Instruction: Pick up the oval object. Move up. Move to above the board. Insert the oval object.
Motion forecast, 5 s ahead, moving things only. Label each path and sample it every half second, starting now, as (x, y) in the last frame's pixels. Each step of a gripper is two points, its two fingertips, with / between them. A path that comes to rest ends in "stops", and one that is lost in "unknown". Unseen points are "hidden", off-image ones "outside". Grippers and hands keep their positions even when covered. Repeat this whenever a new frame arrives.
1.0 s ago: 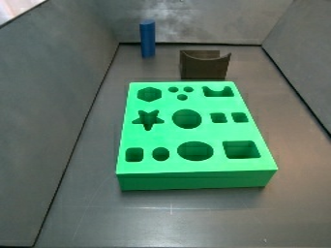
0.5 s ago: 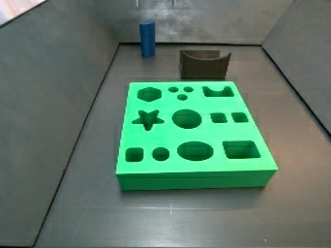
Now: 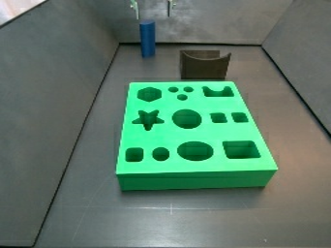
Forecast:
blue oval peg: (148, 39) (148, 39) (148, 39) (148, 39) (148, 39) (147, 39) (146, 38) (146, 27) (148, 14) (150, 5) hidden
gripper: (169, 17)/(141, 19) (164, 22)/(139, 26) (157, 29)/(137, 36) (156, 30)/(135, 36) (151, 33)/(142, 36) (151, 33)/(142, 36) (150, 33)/(141, 36) (150, 20)/(140, 22) (154, 4)/(143, 6) outside outside

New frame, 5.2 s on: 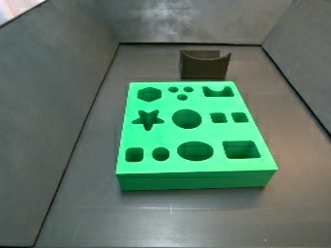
blue oval peg: hidden hidden hidden hidden (168, 6) (191, 24) (198, 50) (205, 76) (210, 102) (206, 118) (196, 130)
gripper: outside outside outside outside outside outside (211, 41)/(178, 41) (220, 70)/(189, 68) (227, 99)/(198, 96) (221, 119)/(194, 116) (208, 128)/(182, 125)

